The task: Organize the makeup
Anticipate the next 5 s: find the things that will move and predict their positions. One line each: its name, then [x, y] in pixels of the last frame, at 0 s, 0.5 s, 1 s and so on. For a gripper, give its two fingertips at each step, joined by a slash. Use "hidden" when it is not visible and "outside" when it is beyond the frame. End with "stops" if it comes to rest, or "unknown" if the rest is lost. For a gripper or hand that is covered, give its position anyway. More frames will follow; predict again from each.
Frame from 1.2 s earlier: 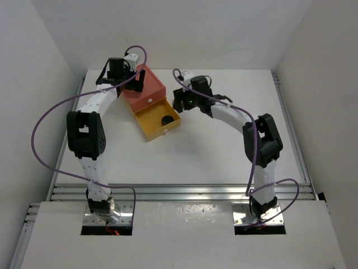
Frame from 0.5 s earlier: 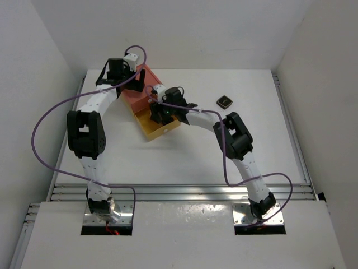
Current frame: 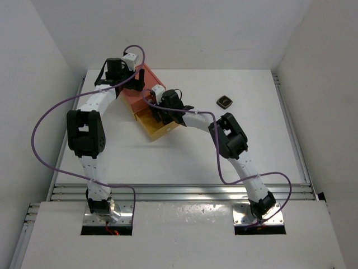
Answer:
black square compact: [224, 102] [224, 102] [224, 102] [224, 102] [224, 102] [224, 102] hidden [154, 116] [157, 125] stops
robot's right gripper: [154, 115]/[164, 107] [152, 115]/[164, 105] [152, 107]/[165, 98] [211, 81]/[229, 87] [220, 98]/[234, 105] [221, 101]/[231, 106] [200, 97]/[212, 96] [153, 113]/[161, 106] [154, 128]/[161, 121] [153, 128]/[163, 119] [155, 118]/[159, 113]

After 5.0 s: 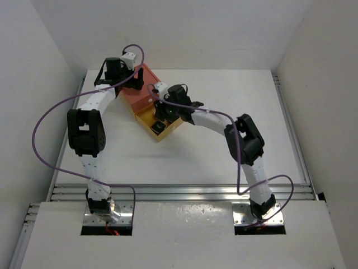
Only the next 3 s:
yellow drawer: [160, 119] [160, 119] [155, 116] [148, 107] [143, 101] stops
robot's left gripper: [128, 78]/[143, 83] [128, 77]/[143, 82] [128, 77]/[143, 82] [128, 77]/[143, 82] [128, 77]/[143, 81] [126, 76]/[142, 80] [66, 89]/[87, 87]
robot's right gripper: [155, 116]/[159, 113] [177, 126]/[177, 126] [170, 124]/[171, 124] [161, 108]/[162, 108] [163, 107]/[163, 107] [204, 102]/[219, 104] [242, 119]/[261, 124]

